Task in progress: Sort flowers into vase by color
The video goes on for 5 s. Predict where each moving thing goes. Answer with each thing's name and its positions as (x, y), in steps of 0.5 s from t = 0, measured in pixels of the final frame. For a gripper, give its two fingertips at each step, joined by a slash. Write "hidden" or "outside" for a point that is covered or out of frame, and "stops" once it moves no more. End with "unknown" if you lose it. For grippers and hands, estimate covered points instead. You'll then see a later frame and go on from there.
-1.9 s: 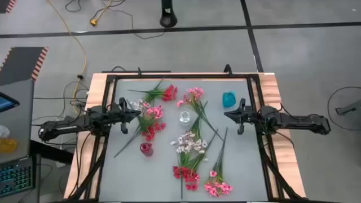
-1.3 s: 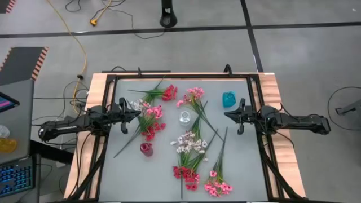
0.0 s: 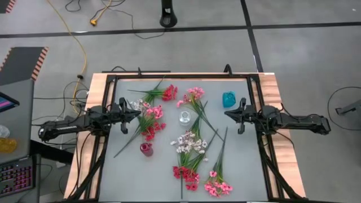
white flower bunch: (191, 137) (191, 137) (191, 137) (191, 137) (191, 137) (191, 137) (191, 137) (191, 136) (189, 134) (188, 133) (190, 127)
robot's right gripper: (224, 113)/(224, 112) (225, 113)/(226, 110) (229, 113)/(229, 105) (222, 117)/(222, 107) (208, 120)/(208, 110) (200, 123)/(199, 114) (198, 124)/(195, 116) (200, 124)/(197, 117) (199, 121)/(198, 120) (200, 122)/(200, 122) (201, 119)/(201, 119)

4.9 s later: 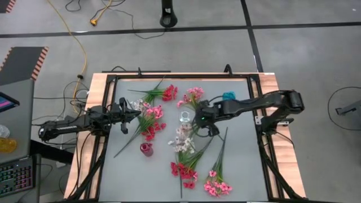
white flower bunch: (188, 132) (199, 108) (217, 82) (222, 80) (226, 79) (230, 81) (234, 83) (239, 85) (246, 90) (243, 93) (241, 95)
robot's right gripper: (201, 121)/(201, 121) (206, 105)/(206, 105) (221, 83)/(221, 83) (227, 81)/(227, 81) (229, 81)/(229, 81) (229, 84)/(229, 84) (233, 89)/(233, 88) (236, 89)/(237, 88) (239, 93)/(243, 90) stops

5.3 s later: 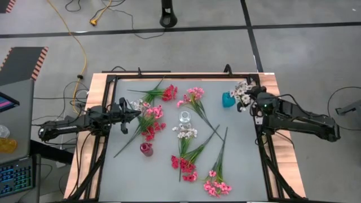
white flower bunch: (240, 94) (239, 94) (238, 89) (238, 82) (238, 80) (239, 82) (243, 85) (244, 85) (244, 84) (243, 81) (241, 77)
robot's right gripper: (237, 93)/(241, 90) (236, 89)/(238, 88) (236, 82)/(236, 82) (240, 74)/(241, 74) (236, 75)/(237, 75) (240, 82)/(246, 80) (247, 95)/(253, 93) (243, 110)/(247, 108) (238, 116)/(241, 115) (233, 127)/(236, 124) (225, 147)/(227, 141)

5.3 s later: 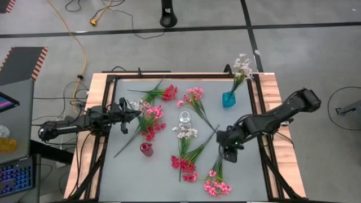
pink flower bunch: (218, 174) (218, 174) (218, 174) (217, 174) (203, 166) (196, 169) (180, 155) (159, 133) (161, 114) (174, 100) (179, 99)
red flower bunch: (189, 160) (189, 160) (189, 160) (189, 160) (185, 154) stops
robot's right gripper: (224, 155)/(225, 148) (224, 164)/(221, 157) (223, 160)/(219, 154) (224, 158)/(221, 154) (222, 157)/(222, 156) (218, 161)/(217, 160) (196, 154)/(195, 154) (181, 137)/(181, 136) (174, 116)/(174, 115) (177, 109)/(178, 108) (182, 109)/(182, 108)

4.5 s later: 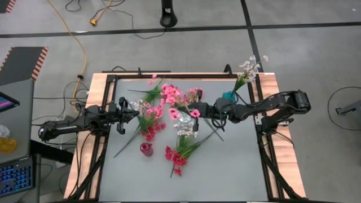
pink flower bunch: (175, 100) (180, 99) (185, 98) (183, 99) (177, 100) (178, 99) (178, 93) (171, 89) stops
robot's left gripper: (139, 113)/(139, 113) (139, 113)/(139, 113) (139, 113)/(139, 113) (139, 112)/(139, 112) (139, 112)/(139, 112) (140, 112)/(140, 114) (140, 112)/(140, 115) (136, 110)/(136, 113) (137, 115)/(137, 120) (135, 124)/(137, 128) (137, 129)/(139, 133)
robot's right gripper: (178, 109)/(178, 109) (182, 109)/(182, 108) (184, 109)/(184, 108) (180, 108)/(181, 108) (180, 110)/(180, 109) (182, 109)/(183, 107) (188, 113)/(190, 106) (192, 116)/(195, 109) stops

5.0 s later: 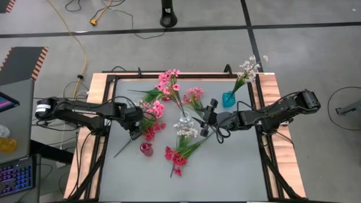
pink flower bunch: (144, 122) (145, 122) (145, 120) (145, 116) (140, 96) (137, 83) (136, 97) (145, 113) (158, 116) (170, 116) (170, 112)
robot's left gripper: (136, 128)/(139, 132) (137, 130)/(139, 134) (139, 131)/(139, 131) (140, 128)/(140, 128) (143, 111)/(143, 111) (147, 95)/(147, 95) (149, 110)/(149, 110) (161, 122)/(161, 122) (173, 124)/(173, 124) (183, 115)/(183, 115) (183, 112)/(183, 112)

